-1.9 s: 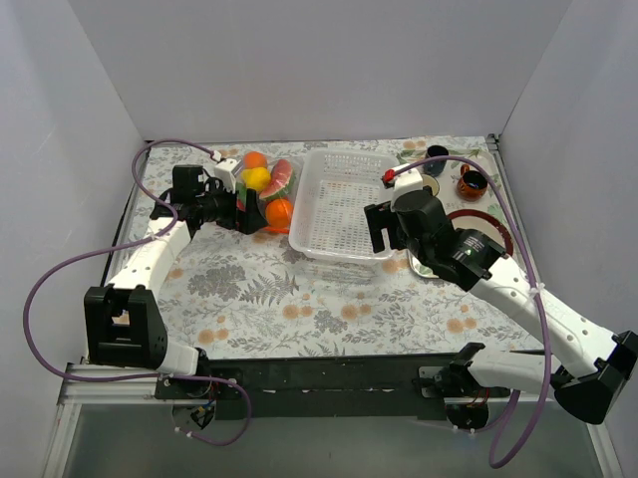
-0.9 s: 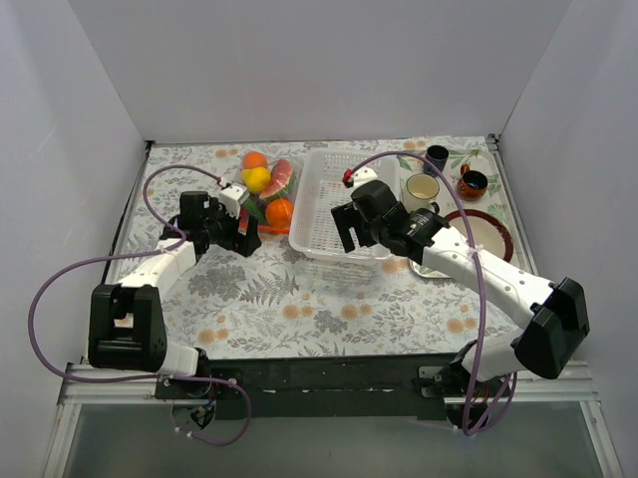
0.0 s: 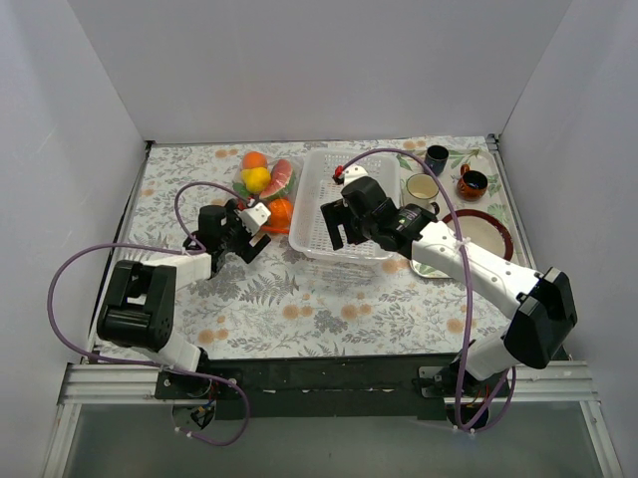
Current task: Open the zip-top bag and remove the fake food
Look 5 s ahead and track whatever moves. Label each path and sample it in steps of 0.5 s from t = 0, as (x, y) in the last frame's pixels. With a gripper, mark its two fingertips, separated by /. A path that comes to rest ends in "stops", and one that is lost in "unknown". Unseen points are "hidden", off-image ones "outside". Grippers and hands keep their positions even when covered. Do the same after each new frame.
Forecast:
clear zip-top bag: (265, 194) (265, 194) (267, 192) (272, 187) (270, 201) (262, 232) (262, 242) (263, 248) (264, 250) stops
white plastic basket: (344, 206) (344, 206) (346, 206) (349, 206) (354, 220) (356, 226) stops
bright orange fruit: (279, 212) (279, 212) (282, 209) (284, 196) (282, 195) (280, 220) (280, 227) (281, 234) (278, 236) (275, 237) (271, 239)
red tomato: (240, 207) (238, 207) hidden hidden hidden (225, 214) (225, 230) (227, 236) hidden (221, 238) (221, 236)
red apple: hidden hidden hidden hidden (267, 217) (262, 242) (267, 252) (268, 258) (269, 260) stops
dark purple plum: hidden hidden hidden hidden (249, 218) (238, 247) (243, 256) (243, 260) (245, 264) (245, 266) hidden
small orange fruit: (254, 161) (254, 161) (254, 161) (256, 163) hidden (239, 262) hidden hidden hidden hidden hidden
yellow lemon: (256, 178) (256, 178) (258, 177) (265, 167) hidden hidden hidden hidden hidden hidden hidden
watermelon slice: (279, 179) (279, 179) (282, 176) (288, 171) hidden (289, 249) hidden hidden (294, 258) stops
dark red-brown fruit: hidden hidden hidden hidden hidden (270, 262) (269, 266) (271, 269) (271, 271) stops
robot's left gripper: (239, 220)/(261, 243) (252, 217)/(263, 228) (261, 221)/(262, 222) (259, 201)/(259, 201) (253, 191)/(254, 192) (249, 190)/(249, 190) (247, 216)/(248, 217) (249, 221)/(250, 221) (249, 225)/(249, 226) (252, 204)/(271, 239) (271, 225)/(274, 269)
robot's right gripper: (332, 236)/(362, 223) (331, 235)/(361, 223) (328, 234)/(357, 222) (322, 238)/(349, 227) (339, 268)/(363, 260) (320, 251)/(348, 240) (294, 242)/(317, 218) (287, 246)/(305, 222) (289, 238)/(291, 236) (284, 236)/(284, 236) (280, 236)/(280, 236)

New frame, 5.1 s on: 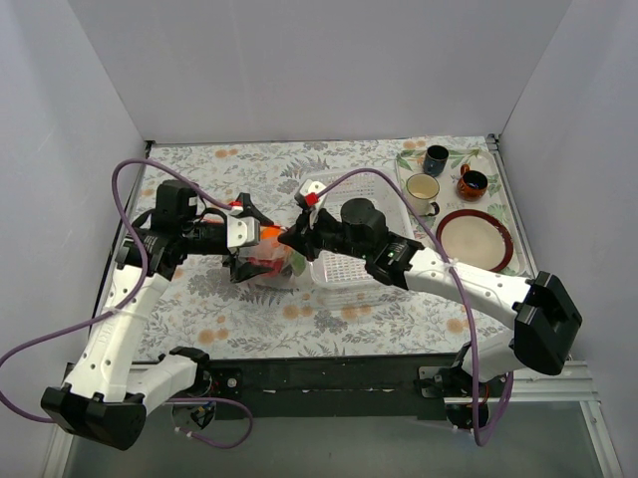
red tomato: (221, 235) (223, 239) (221, 241) (219, 243) (216, 247) (215, 248) (214, 248) (215, 248) (221, 249) (223, 248) (221, 241)
robot's left gripper: (273, 224)/(275, 268) (278, 223)/(279, 251) (279, 227)/(278, 246) (279, 223)/(278, 250) (278, 236)/(276, 250) (277, 238)/(275, 251) (278, 242)/(276, 253) (276, 245)/(276, 250) (273, 234)/(273, 238) (225, 225)/(226, 228) (194, 220)/(195, 223)
robot's right gripper: (278, 237)/(278, 237) (273, 242)/(273, 242) (272, 244)/(272, 244) (271, 248)/(271, 248) (271, 251)/(271, 251) (271, 253)/(271, 253) (269, 253)/(269, 253) (268, 254)/(268, 254) (276, 247)/(276, 247) (290, 245)/(290, 245) (288, 245)/(288, 245)

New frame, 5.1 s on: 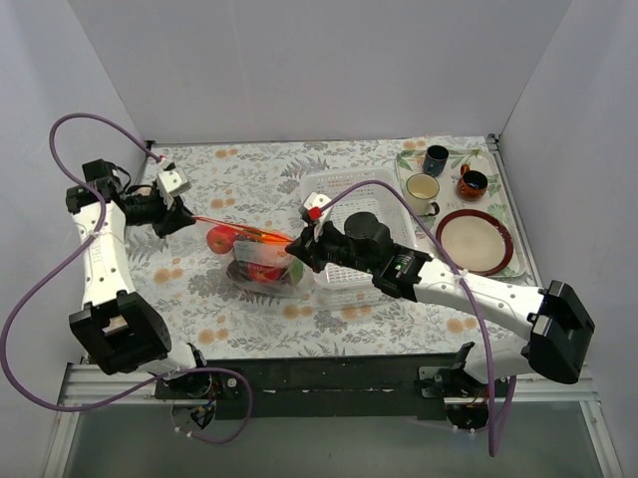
clear zip-top bag: (257, 259) (240, 249) (246, 252) (249, 255) (250, 260) (246, 255) (245, 247) (243, 234) (238, 219) (237, 235) (235, 249)
purple eggplant: hidden (233, 247) (238, 251) (239, 254) hidden (246, 235) (271, 233) hidden hidden hidden hidden
bright orange fruit: (275, 247) (263, 259) (268, 266) (270, 269) (270, 272) (263, 266) (258, 258) (259, 247) (258, 233) (256, 239) (253, 245)
red tomato: (220, 239) (213, 225) (220, 227) (224, 231) (226, 241) (232, 236) (236, 226) (233, 214) (228, 198) (227, 235) (238, 260)
red apple: (264, 271) (244, 272) hidden hidden hidden (237, 262) (237, 260) (237, 247) (235, 232) (226, 235) (220, 250)
dark purple plum: (239, 271) (219, 260) hidden hidden hidden hidden hidden hidden (213, 229) hidden hidden
yellow lemon: hidden (239, 239) (243, 240) (243, 239) hidden hidden (248, 232) (246, 222) (240, 206) (224, 214) (217, 228)
watermelon slice: (292, 271) hidden hidden hidden hidden hidden (263, 234) (260, 225) (253, 211) hidden hidden
green chili pepper: (249, 234) (242, 232) hidden hidden hidden hidden (242, 242) (243, 232) (243, 217) (240, 225) (234, 239)
robot's left gripper: (193, 217)/(194, 220) (202, 212)/(204, 215) (209, 218)/(211, 221) (219, 220)/(221, 223) (229, 223)/(230, 226) (229, 227)/(230, 230) (224, 225)/(225, 227) (221, 203)/(222, 206) (207, 179)/(209, 182) (214, 226)/(216, 229) (225, 257)/(226, 260)
robot's right gripper: (287, 246)/(287, 246) (273, 248)/(285, 231) (247, 257)/(249, 253) (230, 267)/(249, 238) (234, 272)/(248, 251) (242, 263)/(252, 248) (261, 248)/(272, 231) (324, 217)/(340, 207) (329, 230)/(354, 216) (303, 223)/(319, 212) (269, 247)/(269, 247)

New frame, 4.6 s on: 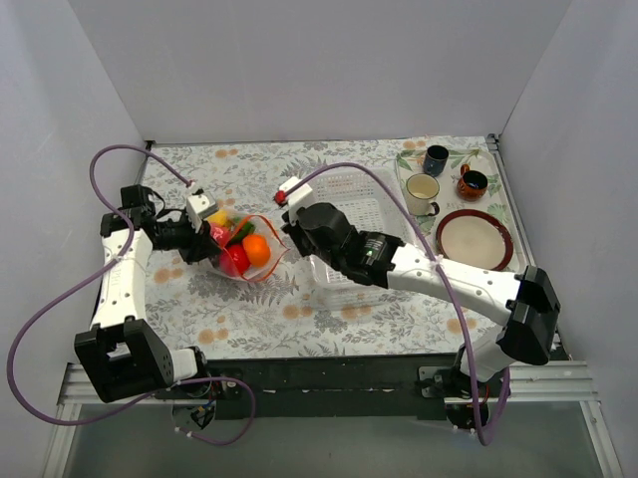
clear zip-top bag: (239, 247) (233, 250) (229, 253) (227, 255) (223, 258) (220, 261) (219, 261) (223, 258) (226, 258) (231, 267) (232, 272)
bright orange fruit: (255, 249) (253, 243) hidden hidden hidden hidden (249, 263) (269, 255) hidden (335, 256) (352, 252)
red tomato: (233, 260) (240, 260) (242, 263) (242, 267) (235, 271) (229, 276) (230, 275) (234, 274) (234, 275) (239, 284) (240, 288)
red apple: (218, 236) (221, 255) (220, 263) (219, 267) (211, 265) (206, 264) (206, 263) (208, 265) (209, 265) (213, 279) (217, 287)
yellow lemon: (218, 218) (216, 231) (210, 236) (203, 237) (206, 238) (209, 240) (209, 241) (211, 241) (211, 241) (218, 243) (220, 245)
watermelon slice: hidden (231, 232) (230, 235) (228, 237) (228, 237) (229, 238) (231, 237) (234, 234) (235, 234) (239, 240) (242, 243)
green chili pepper: (240, 233) (232, 241) (225, 246) (219, 249) (220, 248) (223, 249) (228, 248) (230, 248) (230, 248) (226, 261) (222, 270)
robot's left gripper: (220, 247)/(222, 249) (225, 261)/(226, 263) (224, 261)/(226, 266) (207, 218)/(212, 226) (202, 232)/(207, 236) (208, 235)/(212, 239) (211, 235)/(213, 237) (210, 236)/(213, 237) (211, 236)/(214, 237) (219, 248)/(219, 248) (223, 268)/(223, 268)
robot's right gripper: (293, 226)/(293, 225) (265, 251)/(267, 249) (247, 267)/(266, 245) (250, 263)/(268, 243) (241, 264)/(258, 243) (242, 267)/(256, 251) (245, 271)/(259, 254) (265, 265)/(281, 247) (300, 236)/(319, 222) (332, 224)/(364, 211) (265, 268)/(287, 244)

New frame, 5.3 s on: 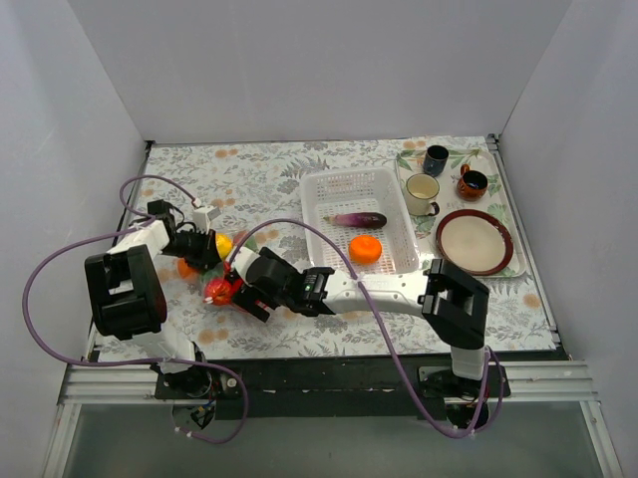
bright orange fruit: (365, 249) (362, 247) (362, 247) (362, 247) hidden (380, 242) stops
red tomato: (239, 290) (239, 295) (249, 283) (283, 255) (339, 246) stops
red apple: (218, 291) (218, 293) (219, 294) (220, 295) (220, 295) (220, 296) (221, 296) (223, 297) hidden (266, 302) (258, 309)
green chili pepper: (219, 274) (219, 275) (222, 275) (226, 274) (226, 274) (221, 276) hidden hidden hidden (223, 286) (219, 301)
robot's left gripper: (223, 269)/(224, 269) (223, 271)/(224, 272) (223, 273)/(224, 273) (224, 272)/(224, 272) (224, 273)/(225, 273) (225, 273)/(226, 274) (225, 274)/(226, 274) (225, 274)/(225, 274) (226, 277)/(226, 277) (227, 278)/(227, 278) (224, 286)/(225, 286)
robot's right gripper: (253, 303)/(271, 273) (236, 310)/(251, 279) (246, 310)/(258, 287) (290, 240)/(313, 221) (325, 244)/(354, 227) (243, 292)/(262, 263) (224, 307)/(239, 275) (213, 309)/(228, 279) (232, 306)/(245, 284) (248, 303)/(263, 279) (250, 307)/(267, 280)

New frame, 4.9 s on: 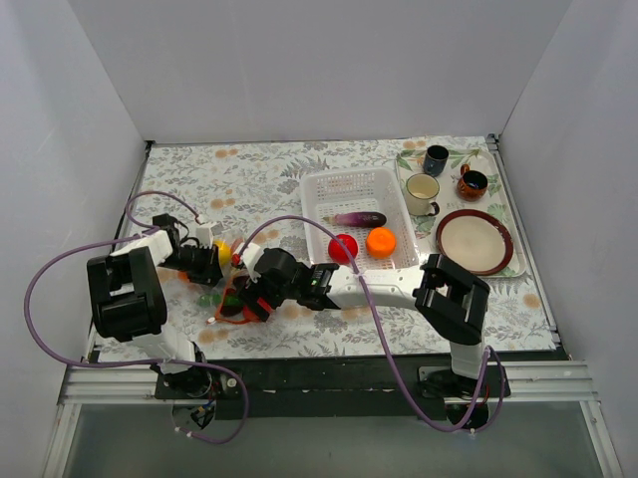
purple eggplant: (358, 220) (358, 220) (358, 220) (358, 220) (358, 214) (358, 211) (358, 211) (358, 211) (358, 211) hidden (356, 207)
red apple: (257, 309) (262, 312) hidden hidden (342, 219) (342, 219) (343, 220) (343, 220) (343, 220) hidden (359, 221)
dark purple plum: (231, 305) (230, 306) (236, 306) (241, 305) (242, 305) (242, 305) hidden hidden hidden hidden (333, 222)
small orange fruit: (187, 271) (187, 271) (179, 266) (174, 263) stops
yellow lemon: (219, 253) (219, 253) (211, 246) (206, 242) stops
robot's left gripper: (225, 286)/(225, 286) (224, 286)/(225, 286) (217, 279)/(218, 279) (211, 269)/(212, 269) stops
robot's right gripper: (250, 306)/(267, 279) (250, 317)/(265, 290) (260, 327)/(271, 306) (278, 259)/(295, 240) (314, 230)/(343, 212) (248, 301)/(264, 270) (241, 324)/(253, 293) (243, 307)/(251, 290) (260, 278)/(270, 260) (325, 227)/(353, 210) (249, 284)/(267, 255)

